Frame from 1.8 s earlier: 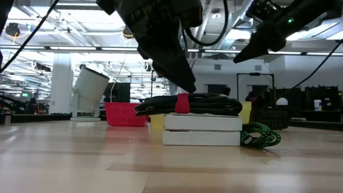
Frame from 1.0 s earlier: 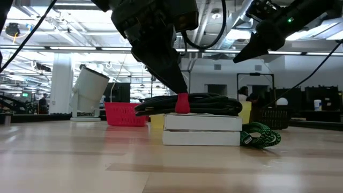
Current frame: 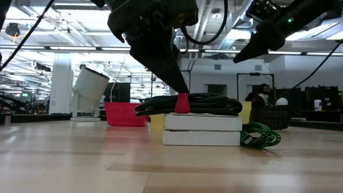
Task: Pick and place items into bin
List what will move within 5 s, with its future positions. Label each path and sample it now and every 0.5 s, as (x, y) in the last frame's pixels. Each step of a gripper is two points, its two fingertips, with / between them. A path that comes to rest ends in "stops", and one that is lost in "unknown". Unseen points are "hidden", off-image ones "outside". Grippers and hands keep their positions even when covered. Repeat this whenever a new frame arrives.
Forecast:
black cable bundle with red strap: (188, 105) (188, 105) (187, 104) (185, 104) (184, 104) (184, 104) (184, 103) (184, 97) (184, 80) (179, 80) (185, 83)
robot's left gripper: (186, 94)/(183, 91) (185, 93)/(182, 91) (185, 93)/(182, 91) (186, 93)/(183, 91) (186, 110)/(182, 111) (190, 104)/(187, 105) (188, 104)/(186, 104) (187, 104)/(185, 104) (189, 78)/(187, 78) (183, 78)/(182, 80) (191, 83)/(191, 84)

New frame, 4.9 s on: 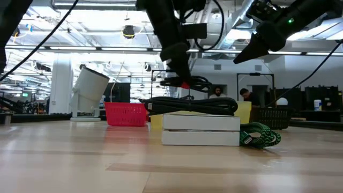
flat white cardboard box: (201, 122) (201, 122) (201, 122) (201, 122) (201, 122) (201, 122) (201, 122) (201, 122) (200, 122) (193, 122) (198, 122)
robot's left gripper: (190, 83)/(190, 84) (190, 86)/(190, 86) (190, 85)/(190, 87) (189, 87)/(187, 85) (191, 80)/(187, 77) (195, 87)/(192, 85) (194, 87)/(191, 85) (191, 100)/(187, 100) (187, 110)/(183, 112) (187, 109)/(184, 111) (187, 108)/(185, 109)

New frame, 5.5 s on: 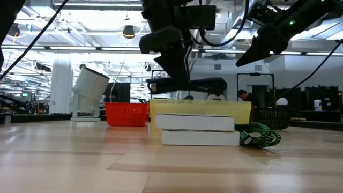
black power cord bundle: (186, 86) (188, 80) (181, 90) (182, 92) hidden hidden hidden hidden hidden hidden hidden
robot's left gripper: (186, 88)/(185, 89) (188, 81)/(187, 84) (180, 90)/(180, 92) (182, 93)/(181, 94) (183, 92)/(183, 95) (172, 56)/(174, 55) (143, 22)/(145, 15) (127, 30)/(126, 24) (126, 34)/(125, 27) stops
robot's right gripper: (236, 65)/(237, 64) (237, 65)/(237, 64) (237, 65)/(237, 65) (237, 65)/(237, 65) (237, 65)/(237, 65) (237, 65)/(237, 65) (237, 55)/(236, 57) (244, 56)/(245, 64) (233, 76)/(240, 89) (229, 96)/(238, 108) (234, 114)/(245, 123)

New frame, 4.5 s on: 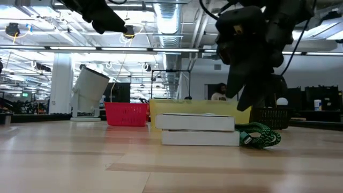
green braided cable: (252, 135) (252, 135) (252, 135) (252, 135) (252, 135) (252, 135) (252, 135) (258, 134) (268, 132) (279, 131) (263, 115)
robot's right gripper: (229, 96)/(238, 108) (234, 114)/(245, 123) (231, 114)/(243, 123) (230, 115)/(241, 123) (228, 114)/(240, 122) (226, 113)/(238, 122) (229, 113)/(241, 122) (230, 129)/(243, 136) (231, 129)/(240, 134) (240, 134)/(240, 134) (240, 105)/(240, 105)

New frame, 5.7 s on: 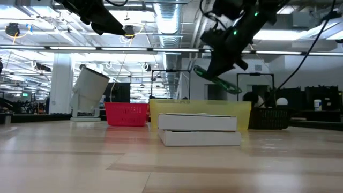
robot's left gripper: (125, 34)/(122, 29) (125, 34)/(122, 29) (123, 37)/(120, 32) (124, 39)/(120, 32) (147, 33)/(141, 23) (146, 32)/(139, 22) (144, 27)/(135, 16) (140, 41)/(133, 29) (129, 69)/(124, 59) (138, 108)/(129, 105) (141, 126)/(131, 123)
robot's right gripper: (207, 77)/(208, 77) (205, 96)/(208, 96) (203, 62)/(205, 64) (227, 51)/(226, 51) (236, 61)/(240, 68) (242, 72)/(247, 83) (242, 70)/(249, 89) (246, 71)/(252, 89) (249, 72)/(254, 90) (251, 83)/(258, 100) (246, 85)/(254, 102)

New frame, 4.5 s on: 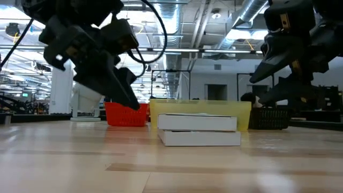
robot's left gripper: (138, 108)/(129, 105) (141, 126)/(131, 123) (156, 120)/(146, 115) (154, 121)/(144, 116) (151, 121)/(140, 115) (153, 117)/(142, 110) (155, 115)/(144, 108) (155, 116)/(145, 109) (155, 116)/(145, 109) (156, 115)/(146, 108) (159, 111)/(150, 104)
robot's right gripper: (251, 83)/(258, 100) (246, 85)/(254, 102) (245, 86)/(253, 102) (227, 100)/(235, 119) (218, 99)/(225, 120) (221, 107)/(229, 128) (224, 109)/(233, 130) (228, 111)/(239, 133) (228, 113)/(240, 135) (223, 118)/(236, 138) (221, 118)/(234, 138)

